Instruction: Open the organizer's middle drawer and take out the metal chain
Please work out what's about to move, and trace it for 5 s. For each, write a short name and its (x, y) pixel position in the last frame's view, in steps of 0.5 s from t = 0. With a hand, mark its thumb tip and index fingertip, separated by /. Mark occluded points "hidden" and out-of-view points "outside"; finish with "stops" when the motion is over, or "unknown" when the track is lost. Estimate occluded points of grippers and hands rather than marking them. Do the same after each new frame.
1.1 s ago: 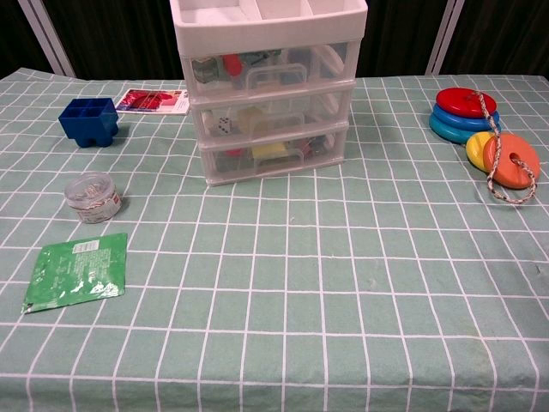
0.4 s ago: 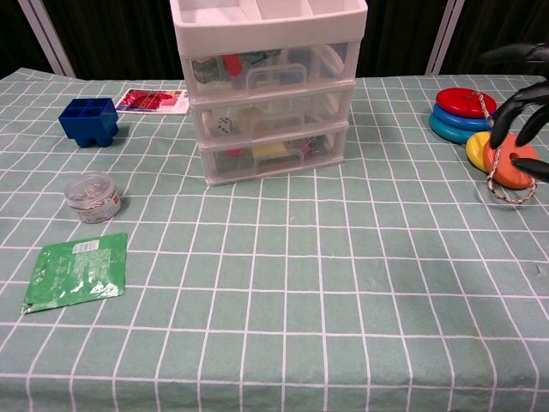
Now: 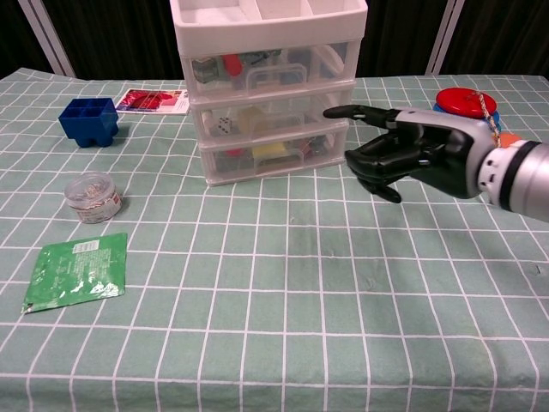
white plastic drawer organizer: (269, 84) (269, 84) (259, 82) (256, 82) (256, 82) (256, 82) (256, 82) (255, 82) (249, 87) stops
clear plastic middle drawer: (270, 104) (270, 104) (261, 102) (259, 109) (261, 121) (261, 126) (261, 126) (259, 135) (259, 163) stops
short metal chain: hidden hidden hidden hidden (261, 107) (262, 111) (262, 111) (263, 120) (260, 142) stops
light blue cube: hidden hidden hidden hidden (243, 99) (244, 103) (244, 103) (244, 109) (238, 128) stops
black and silver robot hand: (399, 200)/(325, 113) (306, 204)/(254, 130) (293, 202)/(242, 128) (297, 210)/(240, 137) (324, 215)/(247, 136) (373, 199)/(263, 112) (384, 164)/(287, 100) (388, 174)/(277, 144) (404, 206)/(280, 179) (364, 169)/(266, 125) (293, 133)/(241, 94)

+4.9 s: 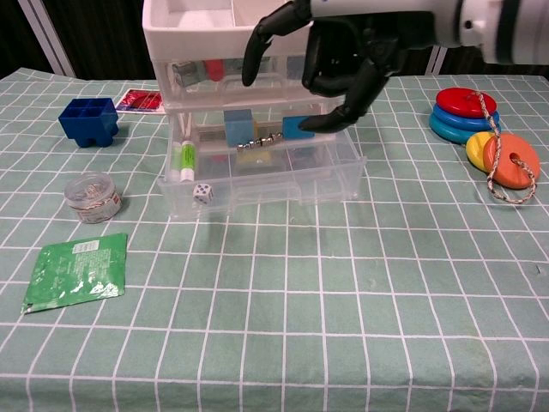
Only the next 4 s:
short metal chain: (260, 142) (260, 142) (260, 142) hidden hidden hidden (272, 95) (318, 213) (309, 313)
black and silver robot hand: (301, 126)/(247, 82) (261, 161)/(218, 140) (260, 152)/(216, 140) (255, 151)/(229, 145) (250, 150)/(236, 145) (252, 143)/(240, 139) (265, 108)/(255, 103) (322, 215)/(310, 211) (299, 251)/(243, 247)

